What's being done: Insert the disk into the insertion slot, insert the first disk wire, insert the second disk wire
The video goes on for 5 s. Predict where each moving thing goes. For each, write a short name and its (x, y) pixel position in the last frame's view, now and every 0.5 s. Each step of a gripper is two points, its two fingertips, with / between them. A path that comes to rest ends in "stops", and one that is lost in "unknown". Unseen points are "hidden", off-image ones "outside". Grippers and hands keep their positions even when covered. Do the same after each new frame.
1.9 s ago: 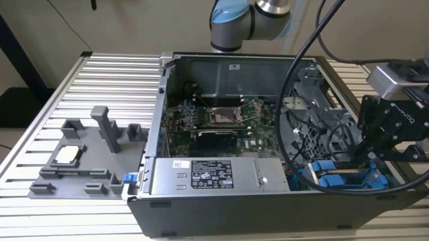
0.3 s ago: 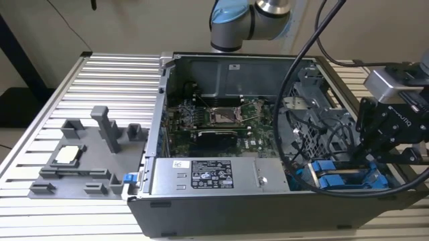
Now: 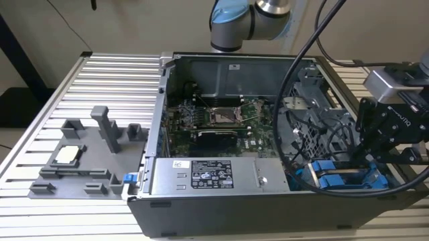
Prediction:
gripper: (355, 157)/(358, 161) (355, 157)/(358, 162) (354, 155)/(360, 163) (357, 152)/(362, 160) (359, 150)/(364, 159) (362, 147)/(368, 155) (366, 142)/(372, 151) (371, 138)/(377, 146) (371, 137)/(377, 146) (369, 135)/(375, 143) (364, 128)/(370, 136)

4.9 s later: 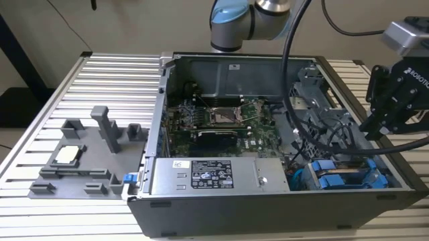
gripper: (365, 130)/(371, 137) (360, 123)/(366, 130) (357, 120)/(363, 127) (353, 120)/(358, 127) (345, 120)/(351, 127) (337, 120)/(342, 127) (328, 120)/(333, 127) (321, 120)/(325, 128) stops

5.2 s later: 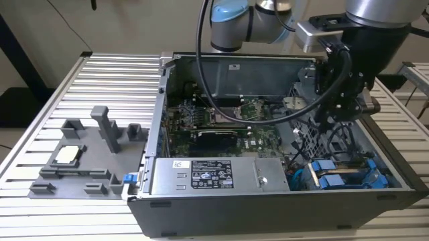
gripper: (321, 120)/(325, 127) (319, 121)/(323, 128) (318, 123)/(322, 130) (317, 125)/(321, 131) (317, 125)/(322, 132) (317, 126)/(321, 132) (317, 126)/(321, 132) (318, 128)/(320, 130) stops

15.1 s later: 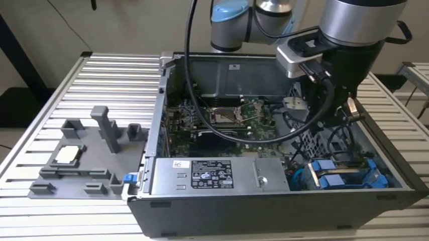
black disk cable: (302, 123) (302, 122) (302, 123) (304, 124) (307, 126) (309, 128) (311, 130) (314, 132) (317, 133) stops
gripper: (312, 124)/(316, 129) (312, 125)/(316, 129) (313, 127)/(315, 129) (316, 130)/(318, 132) (321, 133)/(324, 135) (326, 136)/(328, 139) (329, 139)/(331, 142) (332, 142)/(335, 145) (336, 144)/(338, 147) (338, 145)/(340, 148) (340, 146)/(343, 149)

